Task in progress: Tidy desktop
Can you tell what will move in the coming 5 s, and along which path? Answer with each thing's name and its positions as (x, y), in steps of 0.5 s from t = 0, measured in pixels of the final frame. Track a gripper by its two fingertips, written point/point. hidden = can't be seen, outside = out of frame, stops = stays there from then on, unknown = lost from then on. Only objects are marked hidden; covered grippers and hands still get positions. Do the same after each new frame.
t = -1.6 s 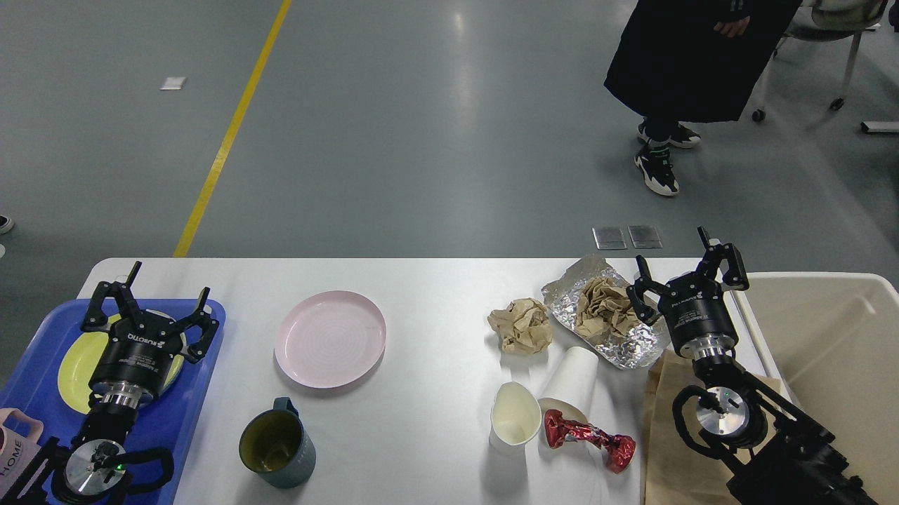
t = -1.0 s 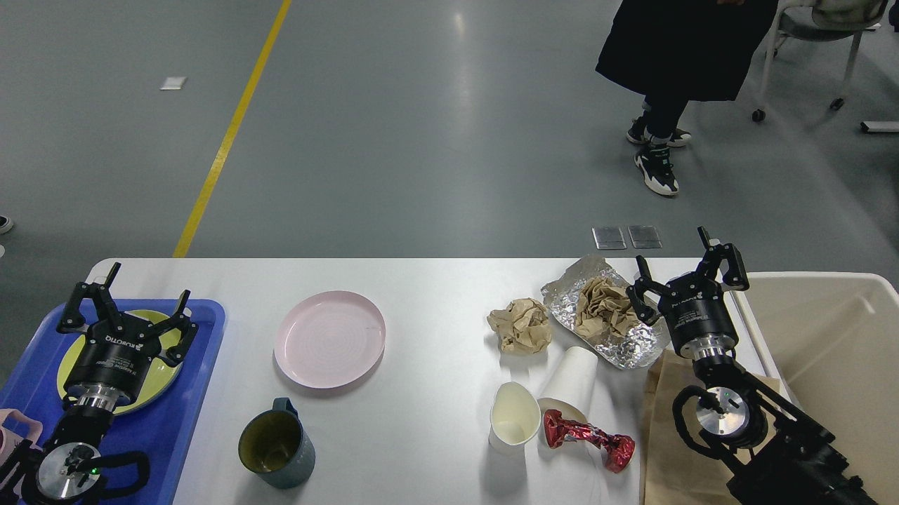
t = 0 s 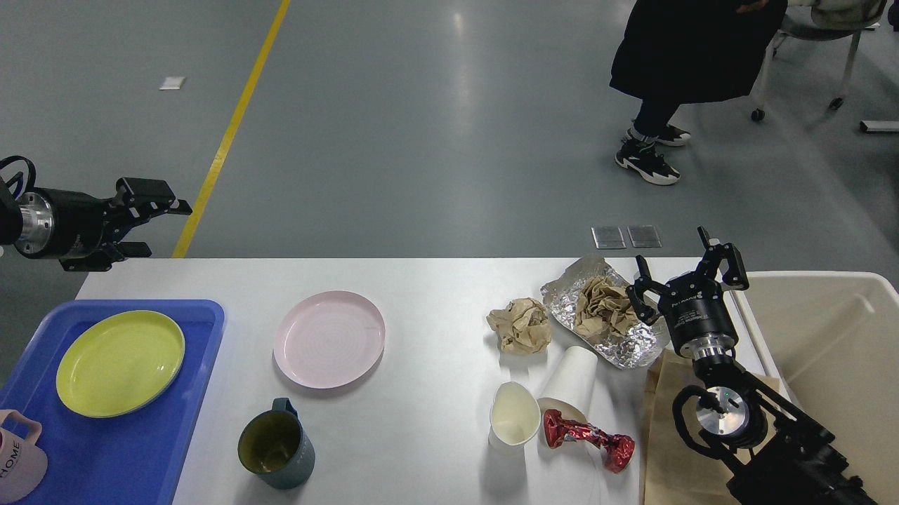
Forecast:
dark teal mug: (277, 445) (277, 445) (277, 445) (277, 445) (277, 445) (277, 445) (277, 445) (277, 445) (273, 427) (268, 403) (258, 351)
robot's left gripper: (187, 201)/(151, 240) (248, 207)/(182, 216) (321, 241)/(233, 247) (308, 265)/(224, 275) (269, 369)/(200, 388) (271, 434)/(206, 454) (285, 440)/(227, 457) (264, 449)/(247, 454) (255, 451)/(255, 451) (246, 430)/(246, 430) (245, 360)/(245, 360)

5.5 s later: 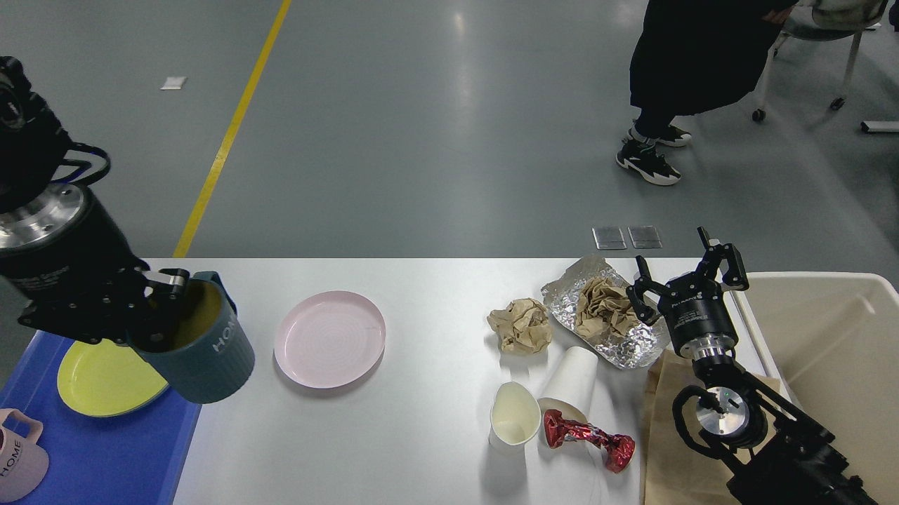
dark teal mug: (194, 341) (95, 369) (82, 435) (87, 444) (98, 449) (109, 454) (97, 457) (90, 461) (82, 471) (83, 476) (78, 460)
robot's left gripper: (179, 350)/(179, 350) (63, 379)/(63, 379) (53, 445)/(53, 445) (62, 465)/(62, 465) (65, 471)/(61, 473) (109, 450)/(43, 479) (95, 453)/(28, 484) (86, 468)/(36, 491) (79, 468)/(8, 502) (77, 473)/outside (69, 463)/(14, 493)

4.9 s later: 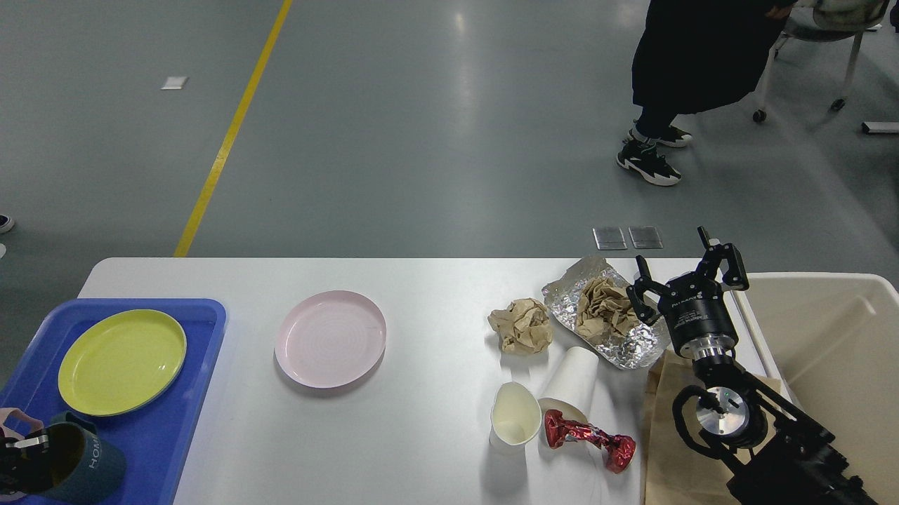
robot's left gripper: (72, 458)/(2, 495) (77, 463)/(7, 502) (76, 449)/(8, 488) (58, 467)/(44, 475) (78, 441)/(14, 478) (70, 482)/(36, 503) (77, 469)/outside (75, 465)/(15, 501) (65, 472)/(33, 492) (75, 456)/(18, 491) (81, 453)/(13, 495)

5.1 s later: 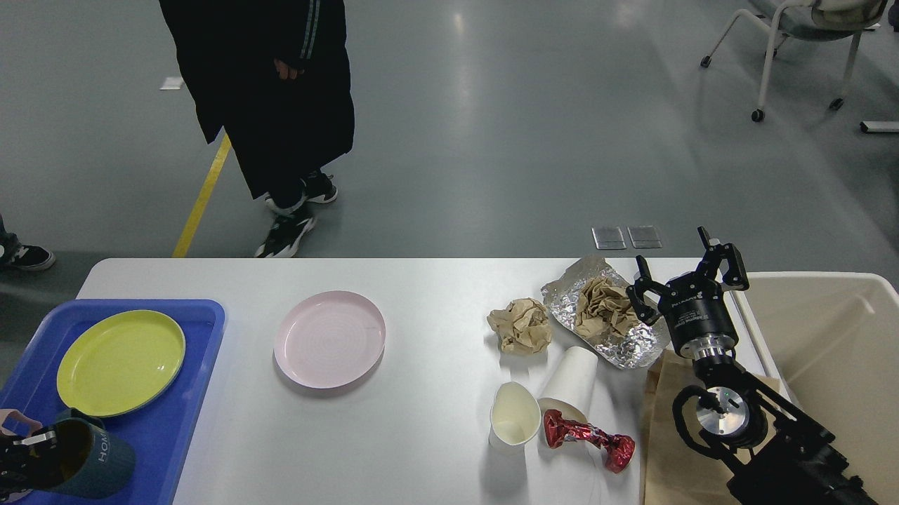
dark teal mug: (87, 456) (80, 468) (84, 482) stops
robot's left gripper: (82, 453)/(14, 494) (50, 487)/(49, 487) (67, 459)/(3, 503) (54, 451)/outside (46, 356)/outside (182, 233)/(93, 231) (242, 230)/(152, 241) (250, 282)/(176, 296) (247, 331)/(194, 363) (257, 349)/(212, 385) (270, 361)/(228, 395)

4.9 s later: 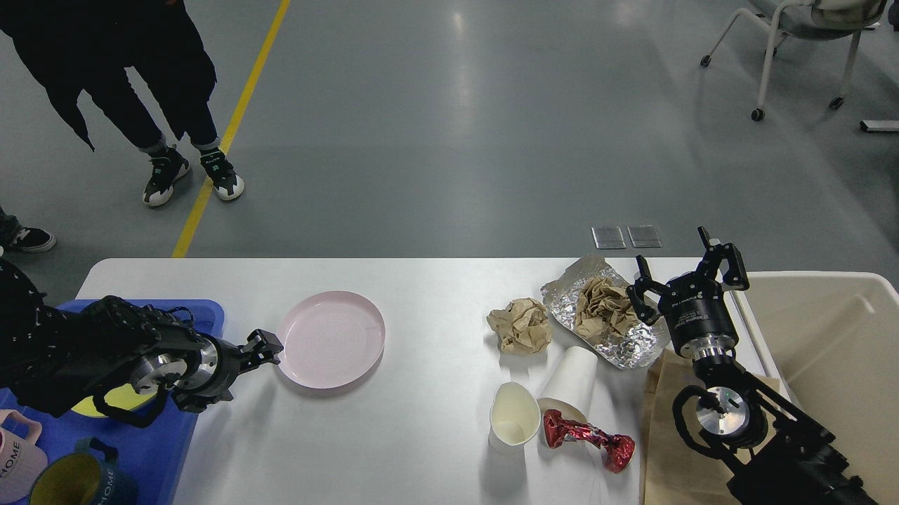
pink plate: (330, 339) (330, 339) (330, 339) (330, 339) (330, 339) (331, 341) (346, 339) (294, 321) (244, 270) (172, 298) (99, 326)
robot's left gripper: (270, 356)/(227, 389) (279, 346)/(238, 379) (289, 345)/(254, 370) (287, 358)/(265, 374) (286, 355)/(271, 367) (278, 368)/(278, 368) (298, 365)/(298, 365) (242, 345)/(242, 345) (171, 288)/(171, 288) (62, 296)/(62, 296) (3, 369)/(3, 369)

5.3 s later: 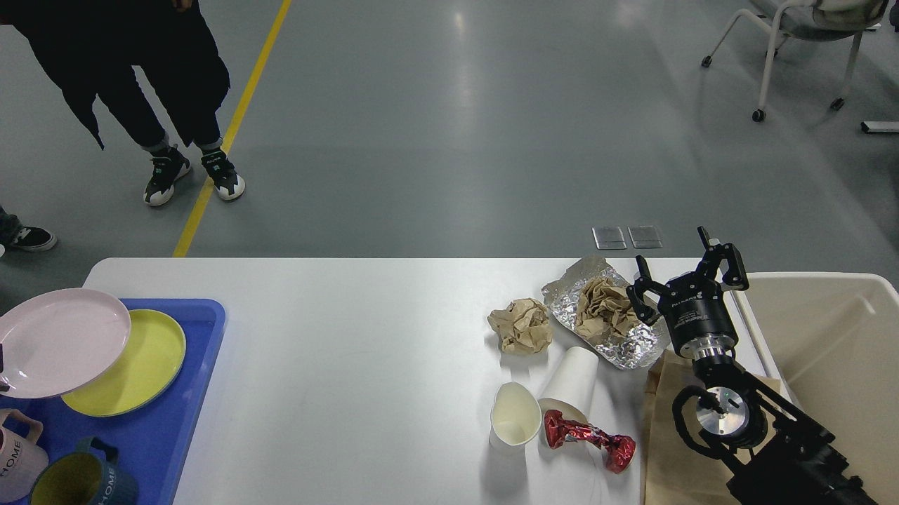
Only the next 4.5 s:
pink plate: (59, 342) (99, 345) (112, 353) (116, 359) stops
robot's left gripper: outside (50, 384)/(50, 384) (58, 373)/(32, 400) (63, 361)/(17, 408) (3, 249)/outside (63, 88)/(73, 155) (123, 113)/(183, 158) (180, 194)/(240, 222) (180, 223)/(240, 249) (163, 215)/(226, 241)

